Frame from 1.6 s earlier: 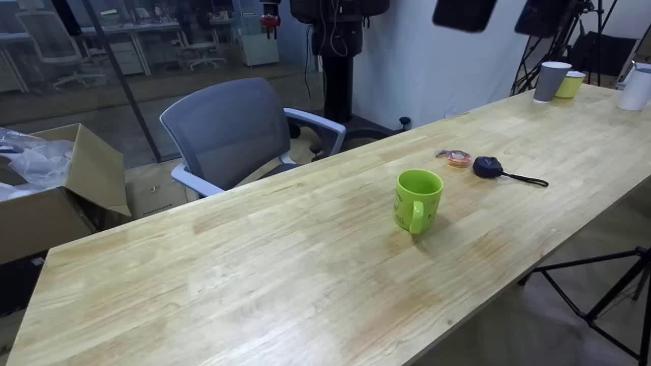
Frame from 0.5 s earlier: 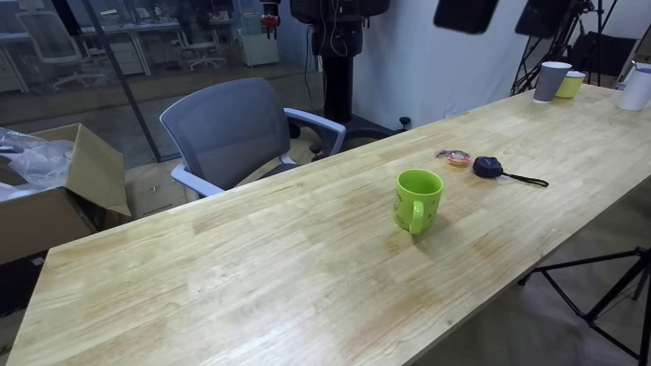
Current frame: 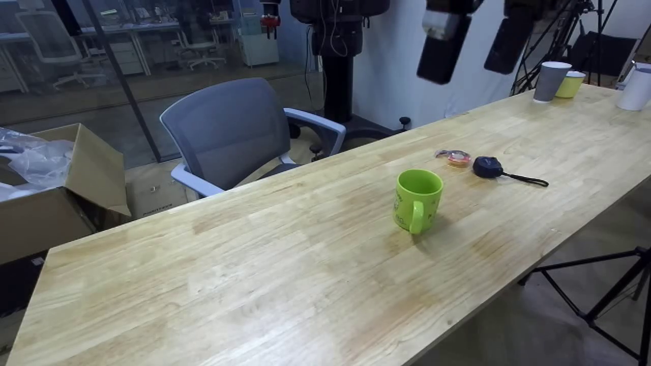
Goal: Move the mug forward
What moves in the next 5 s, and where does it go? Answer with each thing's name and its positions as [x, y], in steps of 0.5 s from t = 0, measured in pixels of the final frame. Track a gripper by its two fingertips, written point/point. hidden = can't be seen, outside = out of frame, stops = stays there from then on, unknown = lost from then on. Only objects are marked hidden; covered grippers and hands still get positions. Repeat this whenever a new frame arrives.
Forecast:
gripper: [494, 68]/[435, 76] [456, 82]/[410, 91] [428, 116]/[388, 126] [430, 136]/[392, 147] [442, 138]/[404, 148] [460, 132]/[424, 146] [471, 132]/[437, 148] [471, 132]/[437, 148] [471, 140]/[437, 157] [460, 160]/[428, 177] [458, 174]/[427, 191]

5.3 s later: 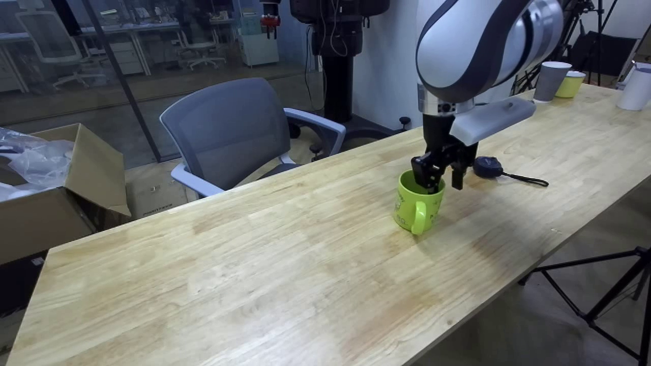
green mug: [420, 201] [431, 209] [427, 197] [424, 167] [424, 162] [424, 160] [420, 158] [411, 157] [403, 156] stops
gripper: [457, 188]/[435, 200] [450, 201]/[444, 204] [444, 189]/[441, 191] [441, 157]/[437, 159] [438, 156]/[435, 158] [440, 155]/[437, 157] [435, 149]/[432, 151] [424, 148]/[421, 150] [416, 152]/[413, 153] [415, 152]/[412, 153] [421, 144]/[408, 150]

